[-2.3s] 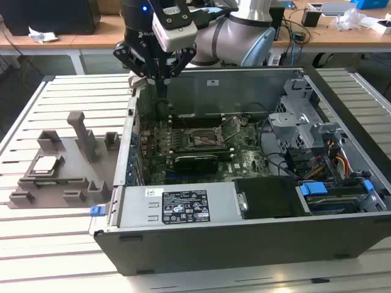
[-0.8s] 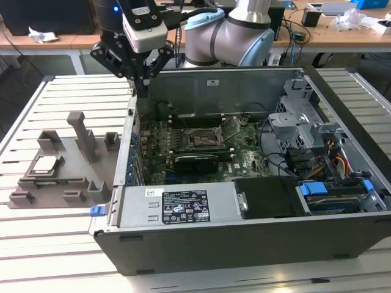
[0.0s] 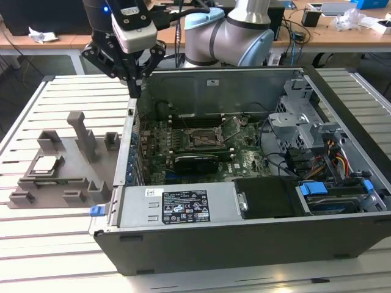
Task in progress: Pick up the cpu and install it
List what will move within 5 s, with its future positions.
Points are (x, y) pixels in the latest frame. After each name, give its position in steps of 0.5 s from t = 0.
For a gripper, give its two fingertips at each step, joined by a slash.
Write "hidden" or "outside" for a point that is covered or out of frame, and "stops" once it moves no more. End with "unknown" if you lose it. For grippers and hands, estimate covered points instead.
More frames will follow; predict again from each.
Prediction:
gripper: (137, 100)/(137, 100) (134, 100)/(133, 100) (130, 101)/(130, 101) (126, 101)/(125, 101) (120, 101)/(120, 101) (113, 101)/(113, 101) (107, 101)/(107, 101) (102, 101)/(101, 101) (95, 102)/(95, 102) (88, 102)/(87, 102) (81, 102)/(81, 102)

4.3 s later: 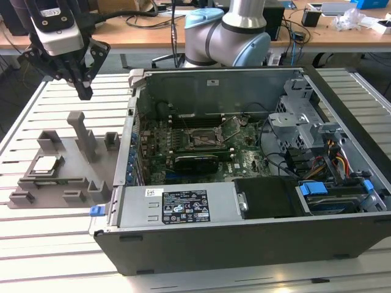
gripper: (92, 102)/(92, 102) (83, 102)/(83, 102) (77, 102)/(77, 102) (72, 102)/(71, 102) (67, 102)/(66, 102) (62, 102)/(62, 102) (57, 103)/(57, 103) (53, 103)/(53, 103) (48, 103)/(48, 103) (43, 103)/(42, 103) (37, 102)/(36, 102)

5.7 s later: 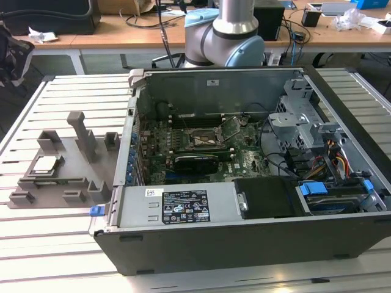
gripper: (26, 100)/(26, 100) (18, 99)/(17, 99) (6, 99)/(6, 99) outside outside outside outside outside outside outside outside

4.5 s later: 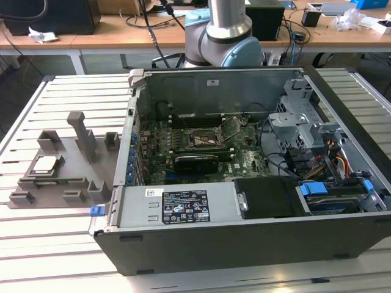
gripper: outside outside outside outside (1, 100)/outside (6, 105)/outside (8, 109)/outside (10, 111)/outside (11, 113)/outside (12, 114)/outside (13, 116)/outside

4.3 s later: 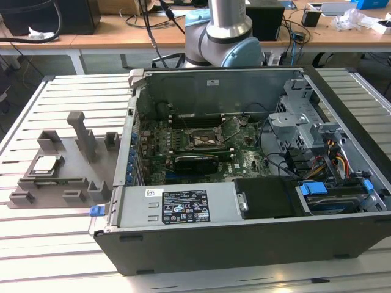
gripper: (11, 114)/outside (13, 115)/outside (14, 117)/outside (16, 121)/outside (18, 122)/outside (19, 124)/outside (20, 126)/outside (22, 129)/outside (23, 131)/outside (24, 132)/outside (26, 135)/outside

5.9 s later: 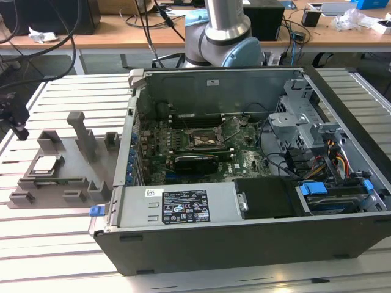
gripper: (29, 139)/(1, 139) (31, 142)/(3, 142) (33, 143)/(5, 143) (34, 144)/(6, 144) (36, 148)/(9, 148) (39, 150)/(12, 150) (44, 153)/(17, 153) (48, 155)/(22, 156) (51, 158)/(24, 159) (53, 161)/(26, 162) (55, 162)/(29, 164)

